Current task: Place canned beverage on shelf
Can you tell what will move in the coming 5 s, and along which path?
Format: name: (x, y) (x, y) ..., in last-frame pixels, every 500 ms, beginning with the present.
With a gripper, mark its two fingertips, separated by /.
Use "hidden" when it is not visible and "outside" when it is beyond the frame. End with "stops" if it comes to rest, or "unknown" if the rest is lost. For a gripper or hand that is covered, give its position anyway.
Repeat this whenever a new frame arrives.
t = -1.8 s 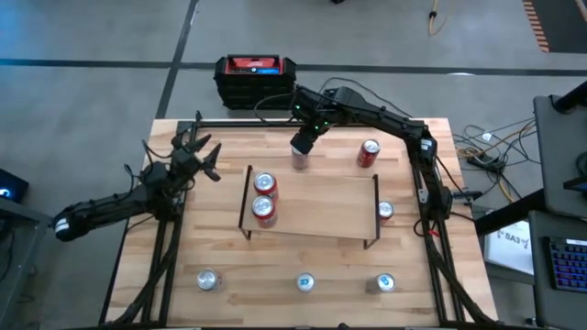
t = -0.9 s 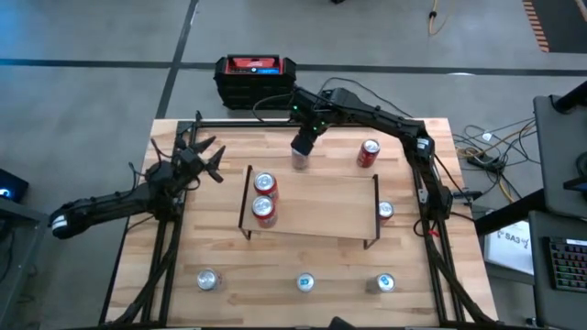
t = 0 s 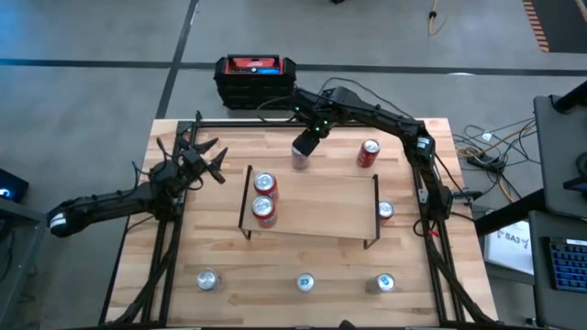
robot's right gripper: (309, 140)/(314, 135) (299, 149)/(309, 139) (300, 150)/(311, 141) (301, 151)/(313, 143) (300, 150)/(312, 142) (294, 148)/(305, 139) (294, 148)/(305, 138) (298, 146)/(309, 137) stops

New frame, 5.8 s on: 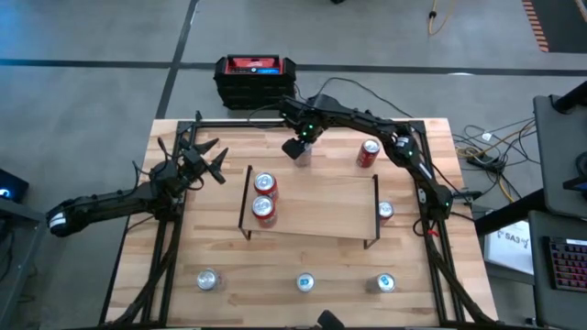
silver beverage can: (303, 153) (311, 149) (322, 145) (325, 159) (322, 183) (321, 192) (320, 202) stops
robot's right gripper: (297, 149)/(306, 140) (304, 145)/(314, 136) (317, 134)/(328, 126) (323, 157)/(331, 148) (319, 186)/(325, 173) (315, 206)/(321, 192) (316, 206)/(321, 191) (316, 208)/(321, 191) (315, 210)/(321, 193) stops

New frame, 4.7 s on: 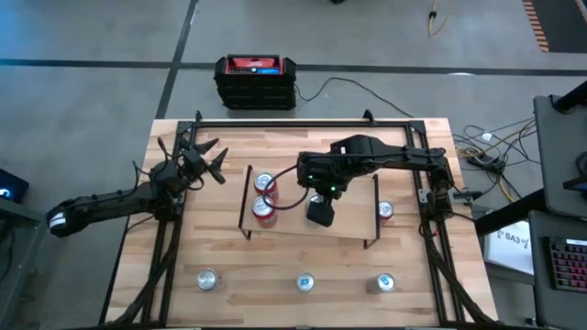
robot's right gripper: (312, 213)/(318, 195) (317, 212)/(318, 191) (323, 211)/(316, 191) (327, 212)/(313, 197) (329, 218)/(314, 204) (330, 215)/(312, 204) (328, 215)/(313, 200) (328, 218)/(311, 198) (323, 211)/(310, 187) (316, 207)/(315, 181) (314, 209)/(314, 185)

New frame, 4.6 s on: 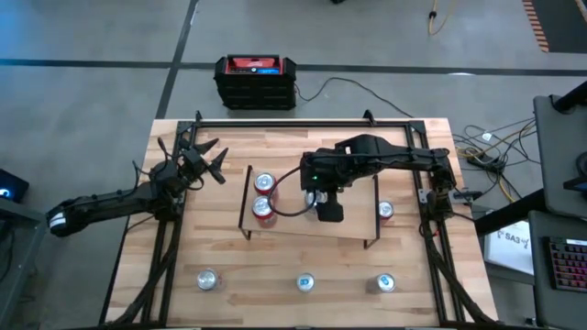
robot's right gripper: (316, 207)/(315, 181) (314, 210)/(313, 188) (318, 215)/(311, 197) (322, 216)/(308, 202) (322, 216)/(307, 199) (320, 214)/(305, 191) (323, 212)/(314, 186) (321, 198)/(328, 171) (334, 204)/(349, 185) (341, 214)/(359, 201) (316, 220)/(335, 207)

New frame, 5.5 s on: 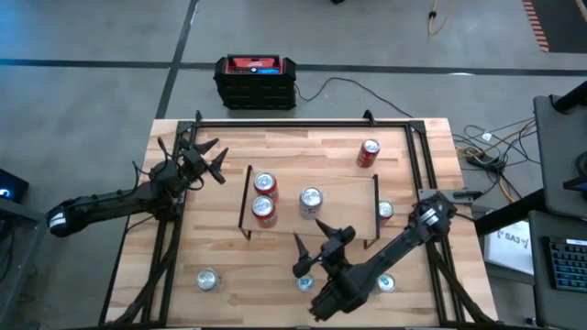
silver beverage can: (311, 204) (311, 204) (310, 202) (310, 201) (309, 199) (309, 199) (309, 199) (309, 199) (308, 199) (304, 198) (300, 197)
robot's right gripper: (295, 230)/(315, 218) (295, 225)/(314, 215) (295, 219)/(314, 209) (296, 221)/(315, 211) (297, 224)/(316, 214) (297, 225)/(320, 215) (293, 227)/(317, 214) (298, 216)/(322, 207) (295, 210)/(319, 200) (294, 207)/(317, 199) (294, 207)/(311, 201)

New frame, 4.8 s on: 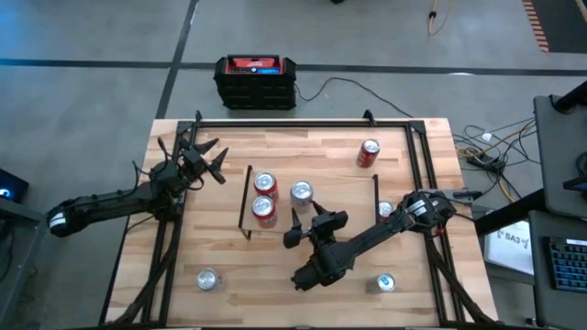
robot's right gripper: (294, 207)/(312, 200) (292, 207)/(310, 200) (287, 209)/(312, 198) (286, 201)/(311, 191) (285, 192)/(310, 184) (285, 191)/(310, 184) (285, 188)/(311, 181) (287, 187)/(308, 181) (288, 186)/(308, 180) (288, 183)/(307, 178) (287, 180)/(307, 175)

